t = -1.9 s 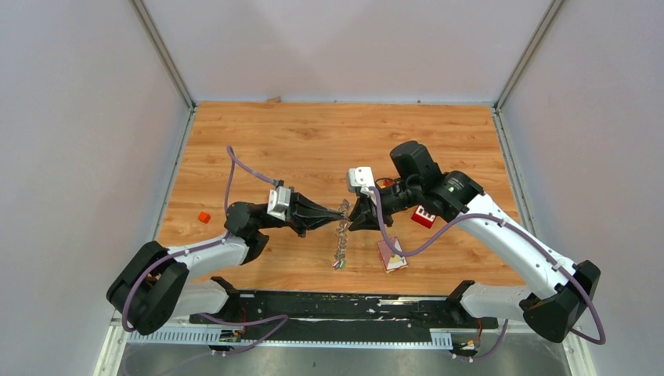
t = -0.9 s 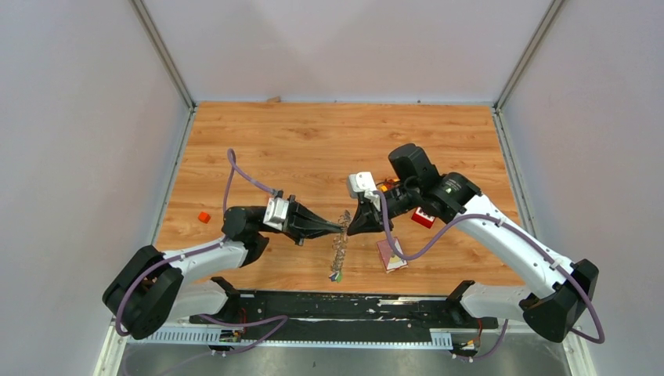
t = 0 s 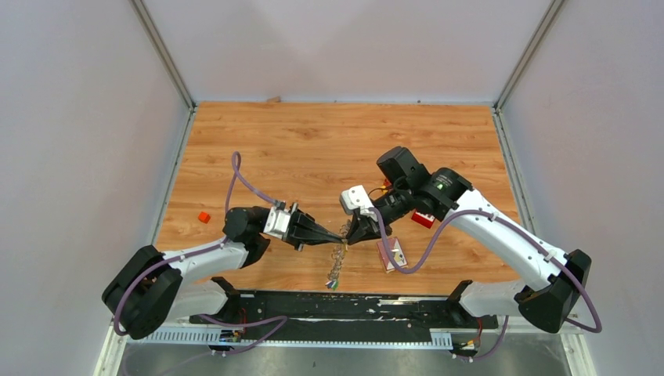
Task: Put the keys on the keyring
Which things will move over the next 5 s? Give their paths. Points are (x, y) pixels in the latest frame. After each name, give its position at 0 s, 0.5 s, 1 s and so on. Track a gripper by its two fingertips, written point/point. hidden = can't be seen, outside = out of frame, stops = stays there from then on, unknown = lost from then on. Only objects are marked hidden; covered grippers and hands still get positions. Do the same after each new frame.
large metal keyring: (339, 254) (339, 254) (337, 256) (338, 254) (340, 250) (343, 247) (345, 242) (346, 236) (349, 221) (351, 207) (351, 200)
key with yellow tag: hidden hidden hidden hidden hidden (352, 239) (351, 237) (352, 231) hidden hidden (354, 190)
robot's left gripper: (343, 240)/(343, 240) (343, 242)/(343, 242) (343, 242)/(343, 242) (342, 242)/(342, 242) (346, 232)/(346, 232) (347, 228)/(347, 228) (347, 227)/(347, 227) (342, 205)/(342, 214) (340, 183)/(345, 202) (340, 187)/(346, 201) (348, 189)/(352, 198)
robot's right gripper: (348, 243)/(346, 240) (347, 244)/(346, 241) (345, 248)/(343, 246) (345, 249)/(341, 240) (353, 236)/(350, 223) (349, 230)/(348, 225) (348, 229)/(348, 228) (350, 220)/(350, 219) (352, 201)/(353, 200) (357, 185)/(358, 185) (359, 181)/(359, 180)

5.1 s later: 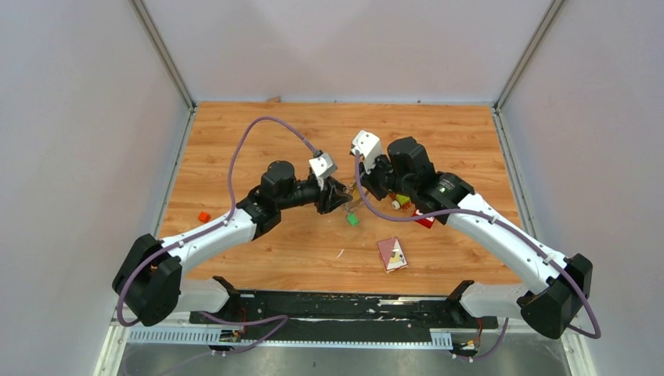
robot's left gripper: (348, 189)/(352, 197) (351, 188)/(352, 192) (348, 174)/(354, 187) (359, 182)/(362, 189) (363, 184)/(366, 189) (359, 183)/(364, 188) (357, 180)/(362, 185) (359, 182)/(362, 186) (359, 178)/(363, 181) (358, 175)/(362, 178) (360, 174)/(361, 174)

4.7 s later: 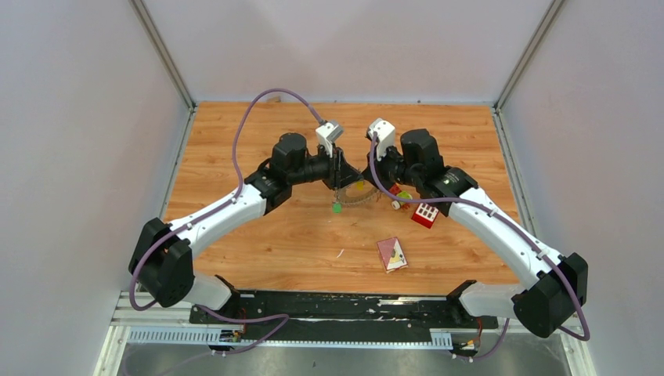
large metal keyring: (358, 190) (358, 189) (358, 189) (360, 189) (362, 190) (361, 192) (360, 192) (362, 193) (360, 196) (348, 206) (331, 214)
key with yellow tag: (360, 185) (360, 184) (360, 186) (358, 185) (358, 185) (356, 184) (355, 185) (354, 183) (353, 182) hidden (299, 234)
key with red tag: hidden hidden hidden hidden (381, 203) (377, 205) (375, 208) (378, 211) (376, 217) (371, 226) (363, 229)
robot's left gripper: (359, 173)/(362, 175) (360, 174)/(360, 174) (358, 175)/(358, 175) (357, 176)/(357, 176) (356, 176)/(356, 176) (353, 176)/(353, 176) (353, 176)/(353, 176) (353, 174)/(353, 174) (353, 175)/(353, 175) (348, 179)/(348, 179) (345, 183)/(345, 183)

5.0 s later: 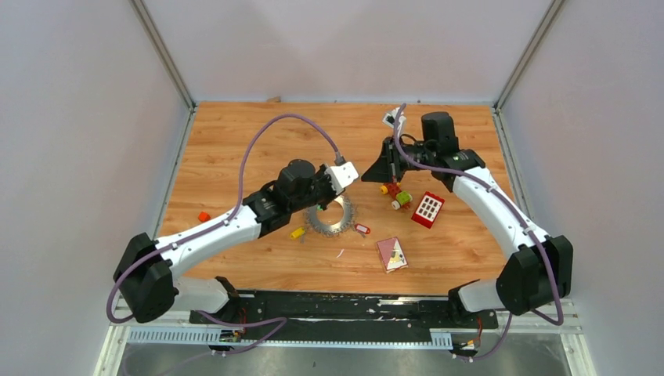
robot's left gripper: (344, 184)/(344, 184) (306, 194)/(313, 211) (303, 223)/(306, 235) (305, 227)/(306, 233) (305, 231)/(305, 231) (299, 221)/(300, 232) (259, 204)/(268, 216) (241, 212)/(252, 222) stops
robot's right gripper: (362, 177)/(362, 177) (376, 190)/(381, 179) (377, 197)/(382, 185) (378, 200)/(383, 188) (378, 200)/(383, 188) (374, 205)/(378, 193) (329, 237)/(328, 221) (307, 239)/(304, 228) stops

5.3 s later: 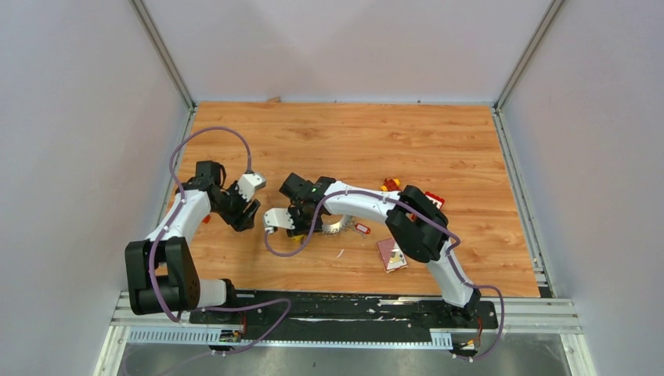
large metal keyring: (331, 214) (331, 214) (334, 215) (331, 210) (333, 206) (336, 202) (337, 203) (338, 200) (341, 199) stops
key with yellow tag: (297, 237) (300, 232) (299, 225) (303, 196) (316, 178) (325, 167) (328, 164) stops
key with red tag: (362, 228) (362, 228) (362, 228) (353, 224) (341, 226) (341, 226) (343, 230) (342, 226) (348, 224) stops
robot's left gripper: (242, 215)/(253, 226) (243, 216)/(253, 227) (247, 215)/(257, 226) (260, 201)/(268, 213) (300, 191)/(303, 207) (327, 179)/(329, 193) (329, 175)/(332, 185) (335, 188)/(335, 195) (333, 190)/(334, 199) (332, 175)/(335, 184) (335, 174)/(338, 182)
robot's right gripper: (309, 233)/(308, 227) (309, 229)/(309, 228) (311, 227)/(311, 226) (314, 198)/(314, 197) (325, 180)/(325, 180) (330, 175)/(330, 174) (333, 171)/(333, 171) stops

